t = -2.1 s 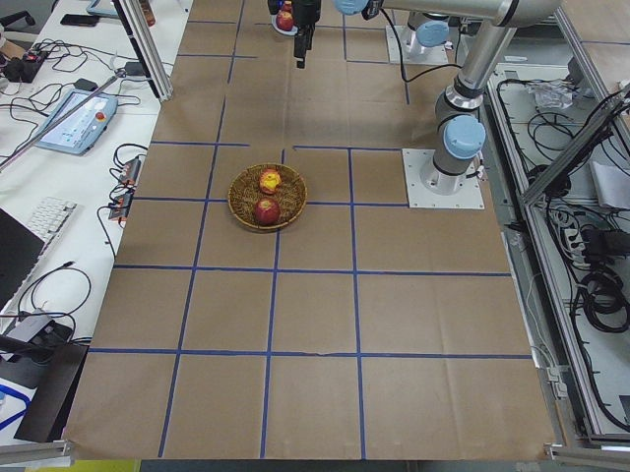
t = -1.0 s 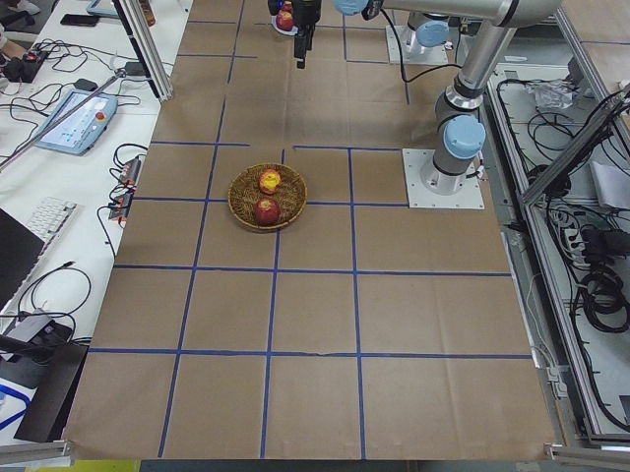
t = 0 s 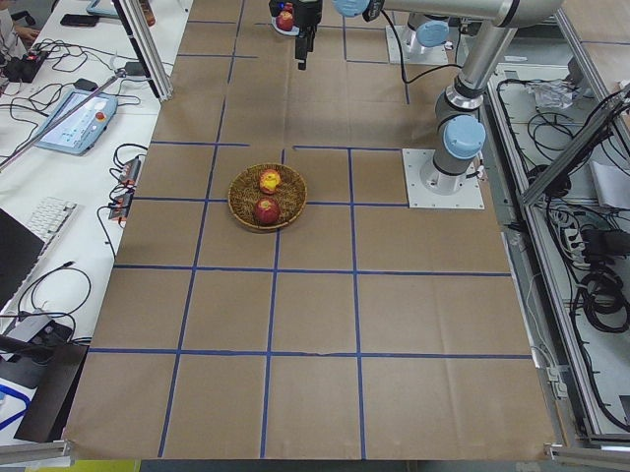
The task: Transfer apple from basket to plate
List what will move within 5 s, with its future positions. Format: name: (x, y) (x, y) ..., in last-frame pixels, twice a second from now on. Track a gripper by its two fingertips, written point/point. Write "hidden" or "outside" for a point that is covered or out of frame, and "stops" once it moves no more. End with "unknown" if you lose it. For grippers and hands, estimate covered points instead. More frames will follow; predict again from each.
yellow-red apple: (270, 181) (270, 181) (270, 181) (270, 181) (270, 181) (270, 181) (269, 180) (269, 180) (267, 149) (273, 113) (280, 98)
robot's left gripper: (302, 70)/(309, 53) (297, 81)/(305, 63) (278, 113)/(288, 94) (257, 151)/(268, 132) (259, 174)/(272, 155) (263, 183)/(276, 164) (266, 191)/(278, 172) (267, 189)/(275, 177) (260, 162)/(266, 151) (273, 119)/(276, 109) (282, 99)/(285, 90)
robot's right gripper: outside outside outside outside outside (300, 2)/outside outside stops

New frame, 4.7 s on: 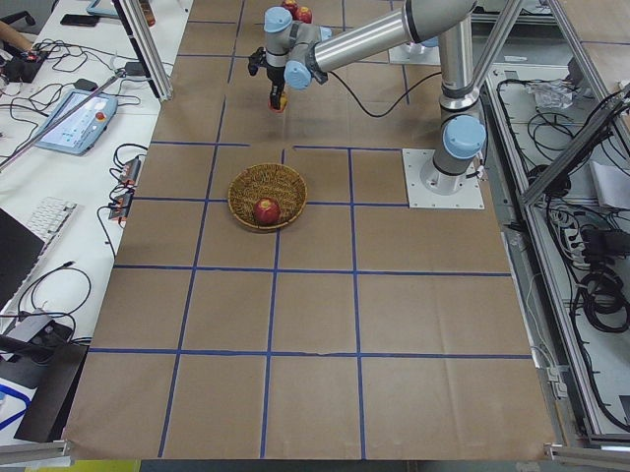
robot's left gripper: (277, 109)/(280, 99) (284, 97)/(286, 88) (285, 97)/(287, 88) (282, 97)/(284, 87) (281, 98)/(284, 89) (280, 98)/(284, 83) (275, 85)/(280, 69) (289, 85)/(294, 68) (304, 78)/(307, 60) stops
robot's right gripper: outside outside outside outside outside outside outside (283, 5)/outside (266, 41)/(270, 26) (266, 73)/(270, 57) (272, 91)/(276, 76)

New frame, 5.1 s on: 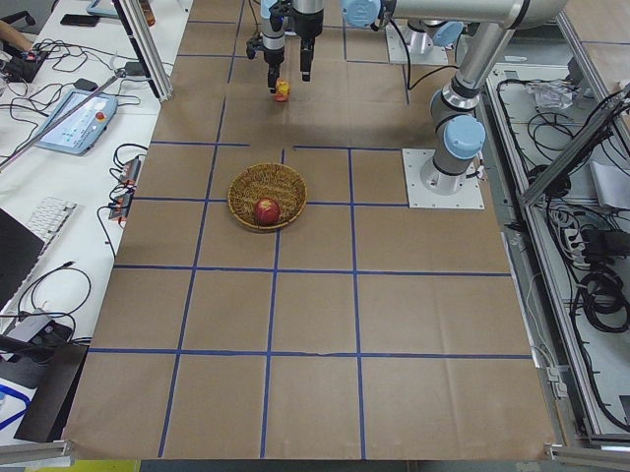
robot's right gripper: (274, 93)/(278, 78) (281, 102)/(284, 88) (279, 99)/(281, 89) (272, 88)/(274, 80) (265, 36)/(267, 28) outside outside (288, 8)/(287, 2) (290, 9)/(289, 2) (292, 8)/(290, 1) (289, 3)/outside

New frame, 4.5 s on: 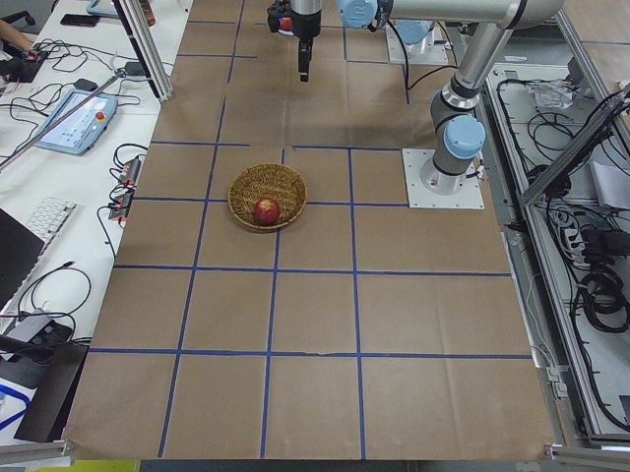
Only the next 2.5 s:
robot's right gripper: (292, 8)/(290, 1) (289, 2)/outside outside outside outside outside

